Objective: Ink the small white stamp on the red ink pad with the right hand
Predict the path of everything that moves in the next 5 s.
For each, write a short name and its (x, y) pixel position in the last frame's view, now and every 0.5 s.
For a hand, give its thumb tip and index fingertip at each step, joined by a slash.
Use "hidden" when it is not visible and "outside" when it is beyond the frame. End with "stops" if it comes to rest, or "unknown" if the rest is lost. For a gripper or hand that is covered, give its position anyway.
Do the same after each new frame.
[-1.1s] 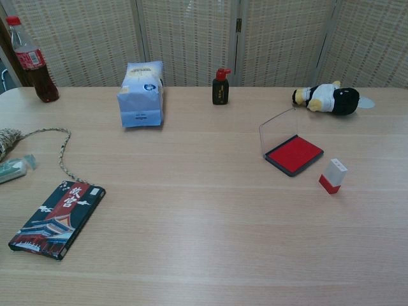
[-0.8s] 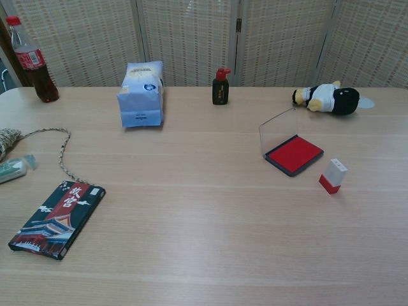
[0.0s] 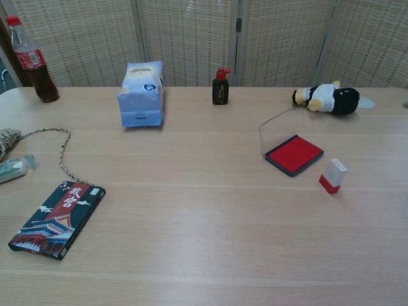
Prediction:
small white stamp with red base: (333, 177) (333, 177) (333, 177) (333, 177) (333, 177) (333, 177) (334, 178) (335, 175) (329, 161) (323, 153) (313, 151)
right robot hand: (407, 159)/(404, 104) (401, 176)/(363, 126) (365, 166)/(340, 129) (356, 172)/(332, 137) (355, 181)/(328, 147) (352, 183)/(328, 154) (344, 185)/(329, 164) (340, 179)/(331, 161) (332, 165)/(326, 147) (325, 157)/(319, 141) (315, 154)/(310, 138)

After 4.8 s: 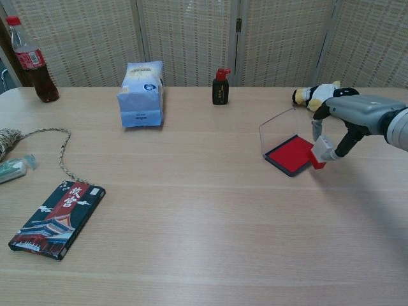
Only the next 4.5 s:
small white stamp with red base: (320, 152) (303, 149) (301, 148) (295, 149) (310, 134) (330, 168) (329, 178) stops
right robot hand: (323, 156)/(317, 140) (304, 152)/(300, 136) (302, 150)/(298, 135) (293, 154)/(291, 138) (309, 140)/(305, 123) (330, 173)/(325, 155) (330, 184)/(326, 166) (333, 187)/(329, 169) (336, 188)/(324, 163) (345, 182)/(324, 141)

